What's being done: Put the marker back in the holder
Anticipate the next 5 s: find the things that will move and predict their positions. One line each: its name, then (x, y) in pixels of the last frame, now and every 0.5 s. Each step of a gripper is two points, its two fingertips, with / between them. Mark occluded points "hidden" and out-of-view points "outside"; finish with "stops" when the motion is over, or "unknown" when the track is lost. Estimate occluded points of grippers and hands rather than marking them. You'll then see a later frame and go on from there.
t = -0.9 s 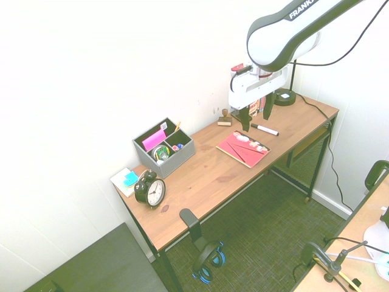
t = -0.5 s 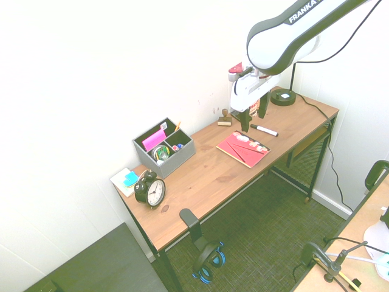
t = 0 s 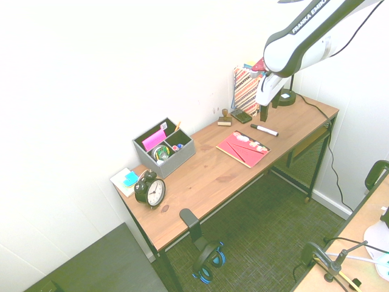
white marker with black cap: (264, 130) (264, 130) (264, 130) (264, 130) (263, 131) (265, 133) (266, 127) (226, 113) (194, 123) (181, 134) (176, 139)
robot gripper: (263, 122)/(275, 108) (270, 126)/(282, 114) (271, 134)/(282, 123) (271, 136)/(279, 128) (270, 136)/(274, 132) (270, 138)/(273, 135) (271, 130)/(275, 128) (227, 114)/(233, 113) (193, 124)/(198, 125) (179, 134)/(183, 136) (174, 139)/(179, 140)

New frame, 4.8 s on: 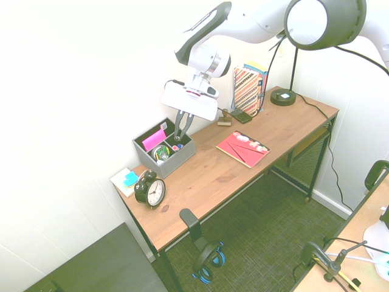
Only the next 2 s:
white marker with black cap: (177, 138) (175, 139) (175, 142) (175, 145) (175, 148)
robot gripper: (175, 139)/(179, 140) (173, 140)/(178, 141) (191, 129)/(202, 126) (210, 118)/(229, 111) (225, 109)/(249, 99)

